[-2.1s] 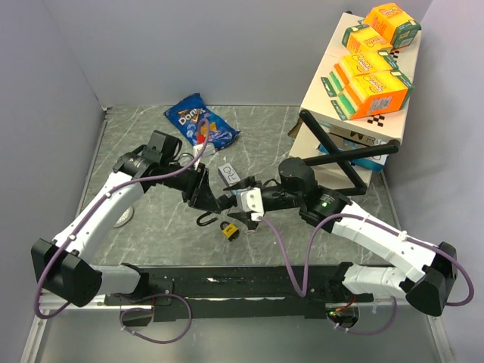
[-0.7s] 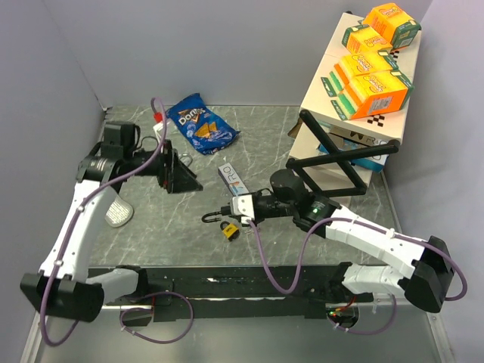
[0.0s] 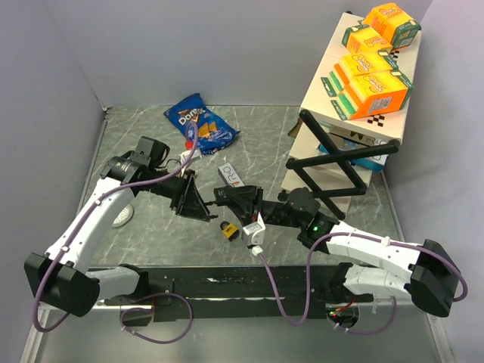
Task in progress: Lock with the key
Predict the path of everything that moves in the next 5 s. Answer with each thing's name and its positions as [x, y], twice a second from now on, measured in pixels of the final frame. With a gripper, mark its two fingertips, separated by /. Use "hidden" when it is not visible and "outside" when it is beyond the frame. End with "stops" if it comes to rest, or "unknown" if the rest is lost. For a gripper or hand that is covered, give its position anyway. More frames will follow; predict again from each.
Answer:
black padlock: [219, 206] [219, 206] [219, 201] [218, 191] [217, 187] [216, 189] [215, 192] [214, 192] [213, 192] [214, 196] [215, 198]
robot's left gripper: [209, 213]/[210, 218] [210, 214]/[210, 217] [211, 213]/[212, 214] [210, 200]/[210, 201] [205, 194]/[206, 195] [205, 194]/[205, 195] [201, 182]/[204, 200] [198, 192]/[200, 202] [201, 199]/[201, 200] [205, 206]/[205, 207] [207, 208]/[208, 209]
robot's right gripper: [222, 198]/[223, 190] [222, 199]/[222, 190] [223, 202]/[223, 193] [227, 210]/[228, 177] [229, 207]/[227, 176] [221, 198]/[220, 188] [222, 200]/[220, 189] [221, 200]/[220, 190] [221, 199]/[220, 189] [223, 204]/[221, 194] [222, 207]/[220, 198]

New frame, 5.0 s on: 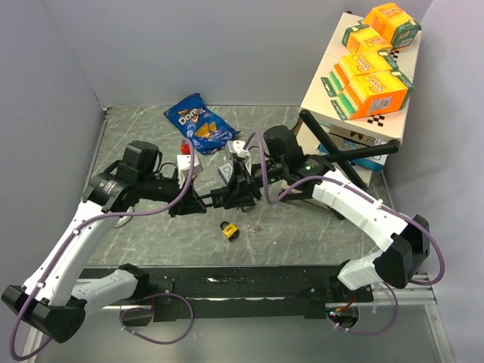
black padlock: [215, 198] [217, 199] [219, 200] [219, 197] [219, 193] stops
robot's left gripper: [207, 208]/[208, 209] [210, 210]/[210, 211] [216, 211]/[216, 211] [211, 208]/[212, 209] [209, 204]/[210, 204] [209, 201]/[209, 202] [210, 203]/[210, 204] [209, 202]/[210, 203] [211, 202]/[211, 203] stops
robot's right gripper: [222, 207]/[220, 198] [221, 208]/[219, 200] [218, 210]/[216, 202] [218, 211]/[214, 198] [222, 213]/[213, 190] [221, 210]/[211, 185] [219, 203]/[212, 177] [220, 207]/[212, 182] [217, 207]/[211, 191] [218, 209]/[212, 194] [218, 209]/[212, 196]

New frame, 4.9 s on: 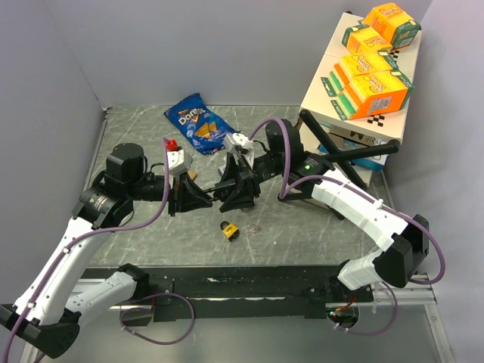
black padlock: [221, 191] [221, 189] [222, 187] [224, 186] [222, 181] [222, 179] [224, 183] [225, 185] [226, 184] [227, 183] [225, 187]
black-headed keys: hidden hidden hidden hidden [244, 175] [244, 175] [247, 189] [249, 192] hidden hidden hidden
robot's left gripper: [213, 200]/[214, 201] [213, 197]/[213, 198] [213, 196]/[214, 197] [218, 196]/[218, 197] [213, 192]/[213, 192] [213, 189]/[213, 190] [214, 194]/[215, 195] [216, 195]/[216, 196] [221, 194]/[221, 195] [224, 194]/[225, 195] [218, 197]/[218, 197]
robot's right gripper: [218, 210]/[212, 197] [221, 207]/[213, 186] [221, 204]/[216, 188] [223, 204]/[218, 190] [225, 200]/[220, 181] [226, 202]/[222, 184] [224, 195]/[221, 187] [224, 196]/[222, 187] [223, 196]/[221, 188] stops

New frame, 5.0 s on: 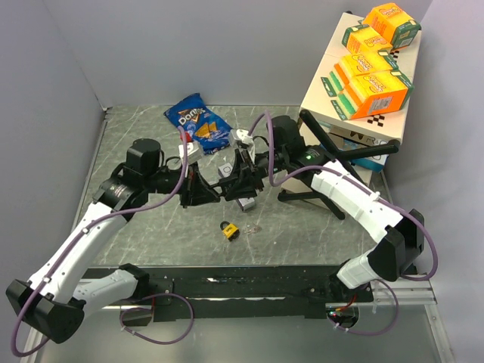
black padlock: [226, 186] [213, 200] [208, 207] [206, 208] [200, 209] [176, 193] [146, 171] [150, 177] [154, 180] [163, 192] [175, 207]
black-headed keys: hidden [229, 206] [230, 206] [235, 205] [243, 204] [230, 214] [204, 228] [200, 225] [199, 229] stops
robot's left gripper: [220, 196]/[221, 197] [202, 206]/[202, 207] [200, 214]/[200, 215] [199, 214]/[199, 215] [194, 221]/[194, 222] [170, 194]/[170, 194] [147, 182]/[148, 182] [149, 188]/[150, 188] [153, 192]/[154, 192] [158, 195]/[159, 195] [167, 214]/[167, 215]
robot's right gripper: [224, 199]/[222, 191] [231, 210]/[224, 189] [232, 206]/[227, 192] [228, 202]/[228, 201] [247, 196]/[247, 196] [229, 203]/[229, 203] [203, 225]/[203, 225] [198, 228]/[198, 228] [196, 219]/[196, 219] [196, 228]/[202, 220] [197, 208]/[197, 190]

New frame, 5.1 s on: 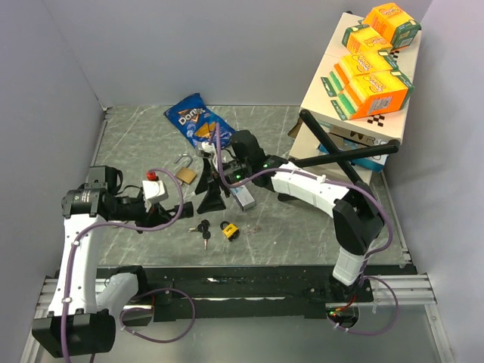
black padlock: [180, 212] [183, 211] [188, 194] [188, 171] [184, 163] [179, 166] [170, 182] [168, 208] [173, 228] [175, 231] [175, 231]
robot's left gripper: [171, 218]/[171, 219] [174, 219]/[175, 220] [169, 196]/[180, 213] [152, 157]/[170, 153] [167, 166]/[174, 151] [174, 162]/[178, 152] [169, 170]/[176, 163] [162, 215]/[174, 210] [167, 230]/[181, 228] [165, 233]/[186, 230] [157, 184]/[181, 180]
robot's right gripper: [197, 212]/[195, 193] [191, 223]/[187, 208] [189, 213]/[188, 205] [191, 176]/[195, 170] [181, 170]/[186, 164] [174, 169]/[180, 163] [169, 180]/[185, 161] [202, 185]/[215, 164] [212, 186]/[225, 165] [213, 186]/[224, 165] [212, 182]/[223, 161]

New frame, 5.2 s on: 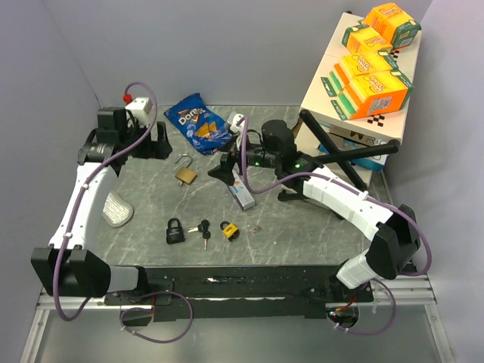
brass padlock: [185, 171] [185, 171] [185, 171] [185, 171] [184, 172] [182, 163] [180, 151] [178, 148] hidden [189, 156] [200, 163]
robot's left gripper: [146, 147]/[171, 150] [163, 161]/[184, 166] [176, 169]/[195, 176] [175, 172]/[193, 179] [177, 173]/[189, 178] [179, 167]/[193, 166] [179, 156]/[190, 148] [180, 152]/[188, 140] [178, 150]/[185, 137] [159, 144]/[172, 132] [161, 163]/[173, 182]
robot's right gripper: [209, 172]/[220, 150] [215, 188]/[222, 166] [214, 192]/[221, 174] [215, 188]/[225, 173] [217, 187]/[230, 173] [215, 177]/[231, 165] [191, 156]/[211, 149] [178, 153]/[198, 147] [180, 147]/[184, 146] [195, 163]/[198, 162] [204, 170]/[206, 168]

